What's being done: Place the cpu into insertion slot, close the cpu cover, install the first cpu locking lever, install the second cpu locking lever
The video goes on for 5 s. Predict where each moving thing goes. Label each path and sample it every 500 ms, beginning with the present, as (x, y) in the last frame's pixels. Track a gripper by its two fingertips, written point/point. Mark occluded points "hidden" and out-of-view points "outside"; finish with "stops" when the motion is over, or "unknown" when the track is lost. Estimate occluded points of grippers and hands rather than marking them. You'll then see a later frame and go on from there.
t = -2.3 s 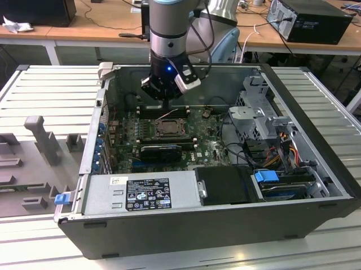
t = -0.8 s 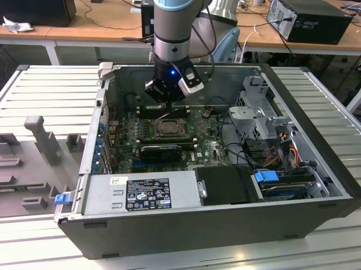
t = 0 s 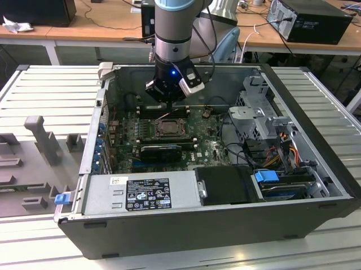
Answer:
gripper: (169, 112)/(168, 112) (169, 112)/(169, 112) (170, 112)/(170, 112) (171, 112)/(170, 112) (172, 113)/(171, 113) (172, 113)/(172, 113) (173, 113)/(172, 113) (174, 114)/(174, 114) (174, 114)/(174, 115) stops

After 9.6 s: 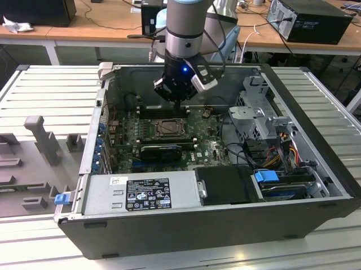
gripper: (176, 111)/(176, 111) (177, 107)/(176, 107) (177, 107)/(177, 107) (178, 114)/(178, 114) (178, 118)/(178, 118) (178, 125)/(178, 125) (173, 131)/(173, 131) (169, 130)/(169, 130) (165, 132)/(165, 132) (163, 136)/(163, 136) (160, 136)/(160, 136)

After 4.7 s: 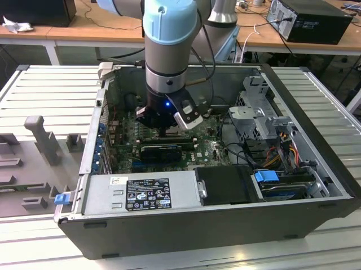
gripper: (162, 136)/(162, 136) (160, 137)/(160, 137) (160, 137)/(160, 137) (160, 137)/(160, 137) (159, 138)/(159, 138) (158, 138)/(158, 138) (157, 138)/(157, 138) (155, 139)/(155, 139) (155, 138)/(155, 138) (155, 137)/(154, 137) (155, 135)/(154, 135)

